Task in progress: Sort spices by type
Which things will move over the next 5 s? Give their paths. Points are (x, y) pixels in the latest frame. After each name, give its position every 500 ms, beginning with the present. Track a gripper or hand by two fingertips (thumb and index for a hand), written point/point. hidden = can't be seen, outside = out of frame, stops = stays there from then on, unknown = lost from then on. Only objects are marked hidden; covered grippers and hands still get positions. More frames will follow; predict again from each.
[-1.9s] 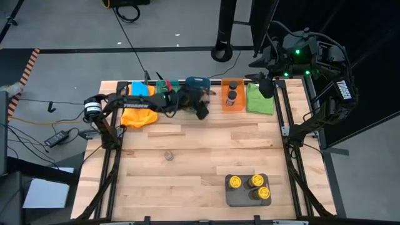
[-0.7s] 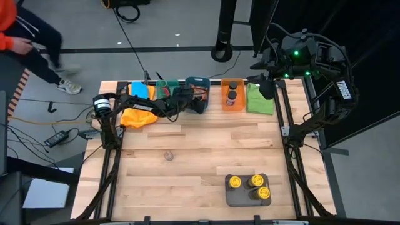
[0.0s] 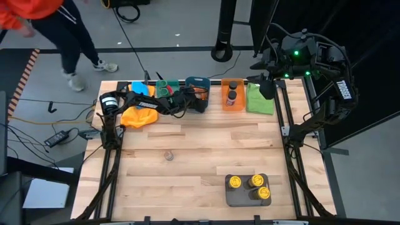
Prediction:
small clear jar with silver lid: (169, 156) (169, 156) (169, 156) (169, 156) (169, 156) (169, 156) (169, 156) (169, 156) (169, 156) (182, 139) (190, 105)
hand on the left: (30, 26)/(34, 34) (51, 31)/(54, 38) (86, 35)/(90, 47) (77, 34)/(79, 45) (68, 34)/(68, 43) (62, 43)/(60, 53) (56, 52)/(52, 62) (57, 59)/(51, 70) (63, 61)/(60, 73) (63, 62)/(58, 74) (59, 61)/(56, 72)
robot's left gripper: (195, 97)/(200, 99) (196, 97)/(203, 101) (196, 96)/(205, 101) (202, 89)/(209, 96) (180, 109)/(183, 120) (172, 139)/(172, 150) (170, 149)/(171, 160) (173, 151)/(175, 162) (173, 153)/(174, 159) (185, 134)/(187, 141) (191, 96)/(195, 101)

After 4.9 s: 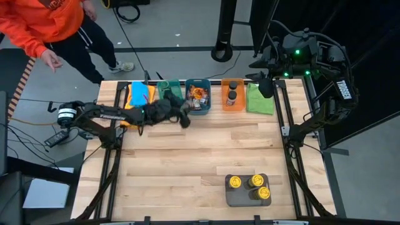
small clear jar with silver lid: (188, 106) (197, 102) (197, 103) (196, 104) hidden hidden hidden (197, 102) stops
hand on the left: (59, 61)/(54, 72) (60, 61)/(61, 68) (59, 61)/(60, 69) (58, 61)/(58, 70) (57, 65)/(56, 76) (57, 70)/(50, 82) (55, 73)/(48, 83) (34, 75)/(39, 84) (37, 62)/(46, 72) (62, 55)/(65, 65) (61, 59)/(64, 69)
robot's left gripper: (190, 101)/(194, 107) (199, 94)/(203, 98) (199, 99)/(204, 102) (197, 98)/(203, 101) (198, 99)/(204, 102) (200, 99)/(205, 103) (201, 98)/(208, 104) (195, 79)/(201, 87) (137, 68)/(141, 79) (113, 82)/(116, 92) (126, 94)/(126, 104)
robot's right gripper: (245, 77)/(248, 67) (245, 77)/(248, 67) (245, 77)/(248, 68) (245, 77)/(248, 68) (245, 77)/(248, 68) (245, 77)/(248, 68) (245, 77)/(248, 67) (258, 78)/(259, 68) (301, 82)/(302, 71) (299, 100)/(297, 88) (291, 111)/(287, 101)

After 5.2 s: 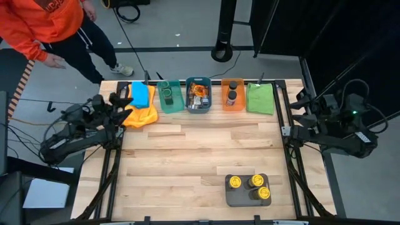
hand on the left: (63, 59)/(66, 68) (62, 59)/(65, 68) (60, 59)/(62, 68) (58, 59)/(60, 67) (61, 59)/(63, 67) (60, 59)/(62, 67) (58, 58)/(61, 67) (58, 58)/(60, 66) (54, 51)/(56, 59) (43, 38)/(46, 45) outside
hand on the right: (89, 15)/(94, 21) (89, 15)/(94, 21) (88, 15)/(94, 22) (88, 16)/(94, 22) (89, 16)/(94, 22) (89, 16)/(94, 22) (89, 16)/(95, 23) (87, 15)/(93, 21) (83, 11)/(89, 17) (79, 5)/(83, 11) (74, 5)/(79, 10)
robot's left gripper: (133, 99)/(132, 110) (144, 105)/(142, 115) (150, 111)/(149, 122) (154, 118)/(154, 128) (155, 122)/(154, 133) (157, 132)/(153, 143) stops
robot's right gripper: (289, 115)/(285, 105) (275, 123)/(271, 115) (269, 132)/(264, 123) (264, 136)/(259, 127) (259, 138)/(255, 130) (255, 139)/(252, 131) stops

